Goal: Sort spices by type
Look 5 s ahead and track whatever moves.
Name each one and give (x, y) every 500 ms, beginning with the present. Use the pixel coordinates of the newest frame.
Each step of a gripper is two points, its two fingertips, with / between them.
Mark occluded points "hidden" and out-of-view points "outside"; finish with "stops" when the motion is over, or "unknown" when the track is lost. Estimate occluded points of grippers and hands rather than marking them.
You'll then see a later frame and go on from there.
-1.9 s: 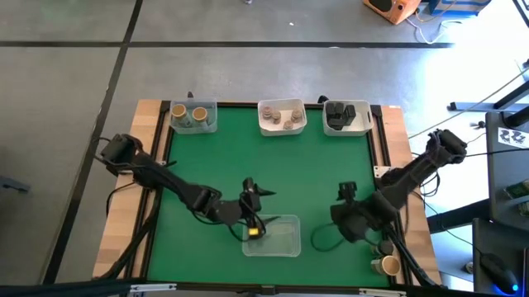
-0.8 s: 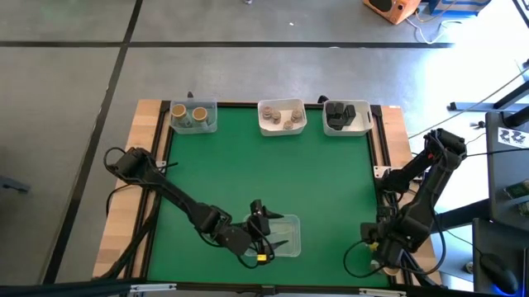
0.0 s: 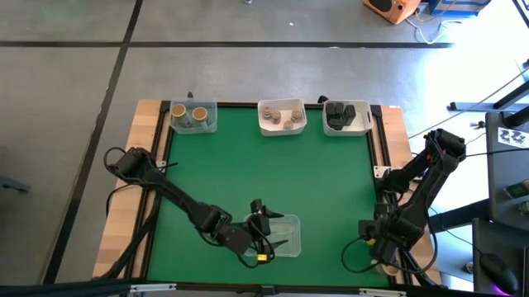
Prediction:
robot's left gripper: (284, 216)/(288, 238) (283, 216)/(288, 238) (283, 214)/(288, 236) (281, 216)/(285, 238) (278, 213)/(281, 236) (275, 208)/(279, 230) stops
robot's right gripper: (380, 247)/(379, 228) (376, 241)/(375, 222) (384, 246)/(383, 226) (380, 239)/(379, 228) (361, 221)/(360, 218) (351, 211)/(351, 208) (364, 226)/(364, 214) (367, 229)/(367, 208) (382, 238)/(380, 216) (388, 243)/(388, 221) (385, 238)/(385, 224)

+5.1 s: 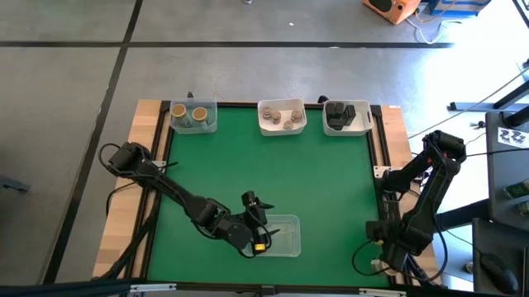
spice jar with dark lid: hidden hidden (331, 167) hidden (302, 195) (294, 204) (284, 218) (282, 225) stops
robot's left gripper: (275, 207)/(280, 228) (273, 205)/(278, 226) (256, 185)/(265, 204) (252, 172)/(261, 190) (252, 183)/(260, 202) (245, 199)/(253, 218) (237, 201)/(247, 219) stops
robot's right gripper: (385, 237)/(384, 225) (362, 226)/(361, 214) (337, 189)/(338, 177) (337, 166)/(338, 155) (317, 188)/(317, 176) (307, 210)/(304, 197) (294, 219)/(291, 206) (293, 227)/(291, 215) (293, 230)/(291, 218) (293, 231)/(290, 216) (308, 231)/(304, 212)

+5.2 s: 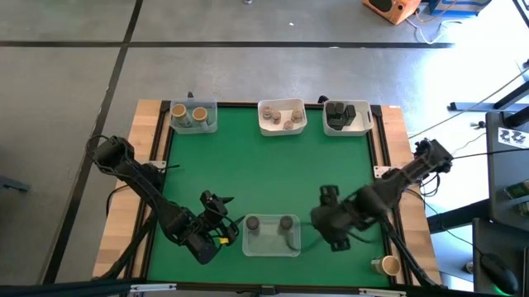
spice jar with wooden lid: (385, 266) (385, 266) hidden hidden hidden hidden hidden (356, 229) (325, 189) (294, 167) (281, 170)
robot's left gripper: (235, 199)/(246, 216) (235, 199)/(246, 216) (236, 199)/(246, 216) (246, 202)/(255, 221) (247, 200)/(257, 219) (247, 201)/(257, 219) (247, 201)/(257, 219) (247, 202)/(256, 220) (250, 193)/(260, 211) (248, 180)/(260, 196) (235, 184)/(248, 197)
robot's right gripper: (321, 232)/(318, 212) (345, 239)/(346, 216) (362, 248)/(367, 224) (376, 269)/(377, 243) (389, 280)/(388, 253) (389, 282)/(387, 256) (385, 276)/(384, 258) (359, 243)/(358, 225) (332, 197)/(333, 181) (302, 174)/(302, 157) (280, 174)/(279, 159)

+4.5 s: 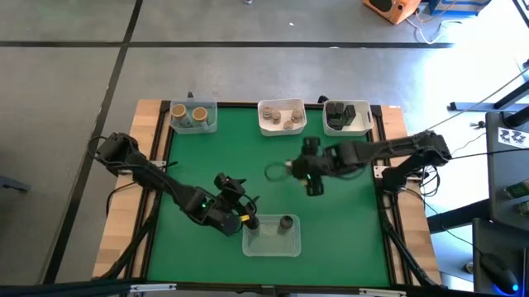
spice jar with wooden lid: (294, 167) (281, 170) (275, 172) (275, 172) (275, 172) (275, 172) (277, 173) (278, 171) (278, 171) (277, 169) (271, 161)
robot's left gripper: (248, 180)/(260, 196) (235, 184)/(248, 197) (235, 184)/(247, 199) (236, 182)/(248, 197) (250, 175)/(259, 191) (267, 157)/(274, 174) (278, 158)/(282, 175) (279, 157)/(284, 174) (277, 160)/(281, 177) (282, 162)/(285, 178) (277, 155)/(281, 168)
robot's right gripper: (302, 174)/(302, 157) (280, 174)/(279, 159) (276, 179)/(275, 163) (279, 177)/(278, 160) (296, 173)/(295, 156) (304, 166)/(307, 149) (302, 168)/(306, 152) (302, 165)/(306, 149) (301, 165)/(305, 149) stops

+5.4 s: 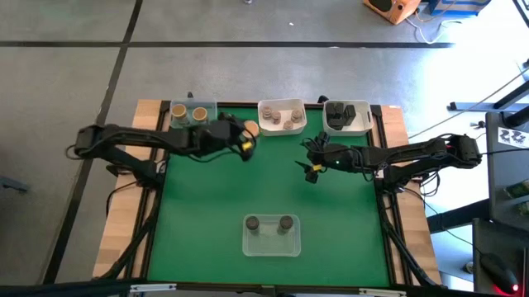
spice jar with wooden lid: (250, 132) (221, 100) (207, 92) (206, 99) (207, 102) (207, 105) stops
robot's left gripper: (253, 123)/(261, 135) (223, 87)/(234, 96) (200, 82)/(213, 87) (199, 90)/(211, 93) (202, 98)/(214, 102) (202, 99)/(214, 103) (202, 96)/(218, 102) (217, 98)/(229, 108) (236, 145)/(236, 151) (229, 156)/(229, 157) (223, 157)/(223, 157)
robot's right gripper: (294, 161)/(300, 145) (294, 160)/(300, 144) (294, 159)/(300, 143) (294, 159)/(300, 143) (295, 159)/(300, 144) (295, 159)/(300, 144) (295, 159)/(300, 144) (293, 162)/(298, 145) (299, 161)/(302, 149) (319, 158)/(320, 155) (328, 153)/(328, 153)

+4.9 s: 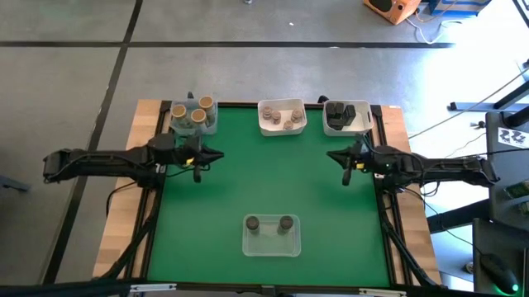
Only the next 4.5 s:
robot's left gripper: (225, 155)/(225, 155) (216, 159)/(216, 159) (210, 159)/(210, 159) stops
robot's right gripper: (327, 153)/(327, 153) (332, 154)/(332, 153) (334, 158)/(334, 158) (332, 163)/(332, 162) stops

